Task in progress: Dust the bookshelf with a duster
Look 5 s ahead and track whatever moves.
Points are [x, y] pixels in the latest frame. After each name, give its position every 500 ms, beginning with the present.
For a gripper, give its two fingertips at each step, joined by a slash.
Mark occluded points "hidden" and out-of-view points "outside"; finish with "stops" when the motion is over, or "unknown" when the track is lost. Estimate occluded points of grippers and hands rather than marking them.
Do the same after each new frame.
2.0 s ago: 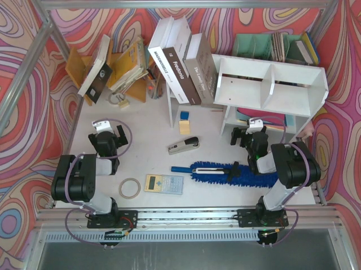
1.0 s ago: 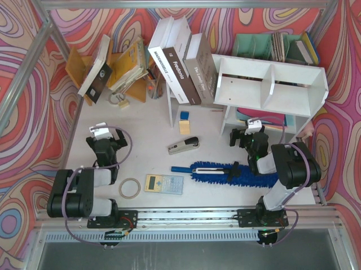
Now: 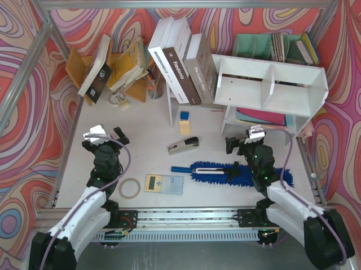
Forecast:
robot's left gripper: [99, 136]/[118, 128] [94, 138]/[111, 127] [90, 150]/[103, 135] [105, 147]/[124, 135] [107, 152]/[127, 143] stops
robot's right gripper: [227, 137]/[246, 133] [226, 129]/[244, 125] [222, 133]/[239, 132] [205, 160]/[222, 155] [194, 174]/[208, 161] [195, 174]/[207, 160] [197, 176]/[204, 166] [198, 176]/[204, 166] [199, 174]/[204, 166] [199, 172]/[202, 167] [198, 169]/[201, 165]

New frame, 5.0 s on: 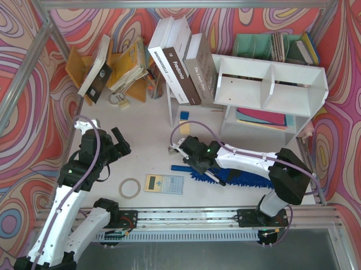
white and black utility knife: [210, 174] [210, 172] [207, 167] [202, 162] [196, 157] [185, 154] hidden hidden [174, 161] stops
robot's left gripper: [108, 154]/[128, 145] [108, 154]/[127, 145] [106, 154]/[126, 145] [101, 155]/[120, 144] [87, 160]/[105, 147] [75, 168]/[91, 152] [71, 171]/[87, 154] [71, 171]/[87, 154] [72, 171]/[87, 154] [77, 171]/[93, 154] [91, 162]/[111, 151]
robot's right gripper: [198, 169]/[201, 165] [199, 167]/[200, 165] [197, 163]/[198, 161] [191, 159]/[193, 157] [184, 154]/[186, 152] [176, 150]/[177, 148] [169, 150]/[169, 148] [163, 154]/[164, 152] [160, 158]/[164, 147] [175, 149]/[188, 143] [219, 163]/[234, 165]

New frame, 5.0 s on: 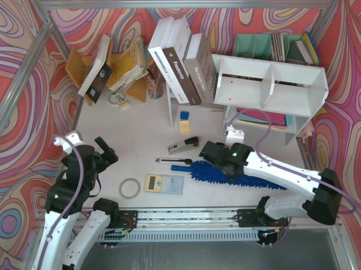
black T-shaped clip: [234, 172] [234, 172] [234, 172] [233, 172] [233, 171] [233, 171] [233, 171] [232, 171] [231, 171] [231, 170] [230, 164]
robot's left gripper: [92, 162]/[112, 150] [99, 157]/[120, 148] stops
robot's right gripper: [221, 163]/[235, 165] [228, 166]/[239, 169] [230, 168]/[241, 172] [229, 168]/[238, 170] [229, 170]/[238, 172] [229, 169]/[238, 172] [229, 170]/[237, 172] [232, 165]/[236, 166] [235, 168]/[236, 169] [235, 167]/[235, 167] [230, 157]/[230, 157]

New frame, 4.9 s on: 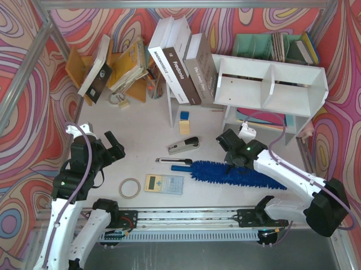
blue microfiber duster: [236, 174] [236, 174] [236, 174] [236, 174] [236, 174] [236, 174] [236, 175] [236, 176] [235, 171] [236, 165] [237, 158]
black T-shaped clip: [232, 165] [223, 158] [214, 152] [208, 148] stops
robot's left gripper: [102, 156]/[122, 147] [102, 156]/[122, 147] [102, 156]/[121, 147] [101, 156]/[121, 147] [101, 156]/[121, 147] [102, 156]/[121, 147] [102, 156]/[122, 147] [102, 156]/[122, 147] [103, 156]/[122, 147] [110, 153]/[129, 146] [133, 141]/[151, 142]
robot's right gripper: [231, 159]/[231, 160] [222, 148]/[222, 148] [211, 143]/[211, 143] [208, 138]/[218, 146] [214, 148]/[227, 162] [224, 165]/[234, 183] [224, 168]/[232, 186] [225, 172]/[228, 182] [226, 172]/[226, 172] [227, 166]/[227, 166] [229, 160]/[229, 160]

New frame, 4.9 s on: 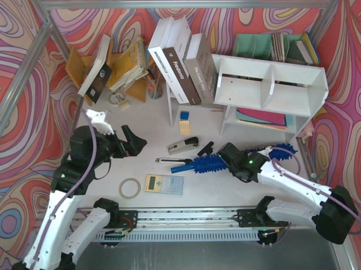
blue microfiber duster: [237, 159] [238, 153] [240, 151] [241, 149] [241, 148] [241, 149] [242, 153] [240, 147] [234, 125] [226, 98] [218, 76]
robot's left gripper: [128, 142]/[145, 141] [164, 142]/[181, 151] [183, 151]/[197, 165] [189, 158]/[200, 172] [193, 163]/[197, 169] [196, 171]/[199, 175] [195, 174]/[197, 179] [190, 175]/[193, 180] [176, 165]/[180, 170] [171, 146]/[177, 149] [200, 138]/[206, 140]
robot's right gripper: [229, 161]/[229, 161] [230, 156]/[230, 156] [233, 154]/[233, 154] [233, 153]/[234, 153] [234, 152]/[234, 152] [234, 152]/[235, 152] [239, 145]/[243, 157] [245, 133]/[255, 145] [254, 106]/[271, 111] [233, 125]/[253, 122] [226, 143]/[245, 140]

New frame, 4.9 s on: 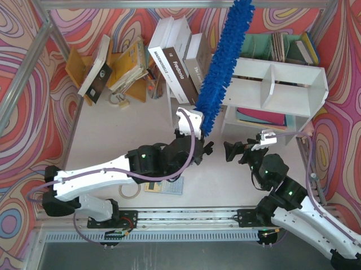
blue microfiber duster: [219, 76] [216, 78] [214, 80] [212, 79] [210, 84] [211, 93] [207, 84] [211, 100] [206, 89] stops
robot's left gripper: [198, 138]/[204, 140] [199, 142]/[205, 144] [195, 143]/[202, 144] [194, 143]/[200, 145] [194, 145]/[200, 146] [198, 153]/[204, 154] [195, 145]/[202, 146] [197, 153]/[203, 154] [191, 146]/[197, 147] [191, 148]/[197, 149] [194, 147]/[200, 148]
robot's right gripper: [226, 142]/[246, 139] [224, 123]/[245, 119] [232, 120]/[255, 114] [236, 132]/[260, 124] [239, 132]/[263, 125] [238, 131]/[262, 125] [238, 131]/[262, 125] [239, 131]/[263, 125] [240, 130]/[264, 125] [238, 127]/[262, 123] [240, 126]/[265, 123]

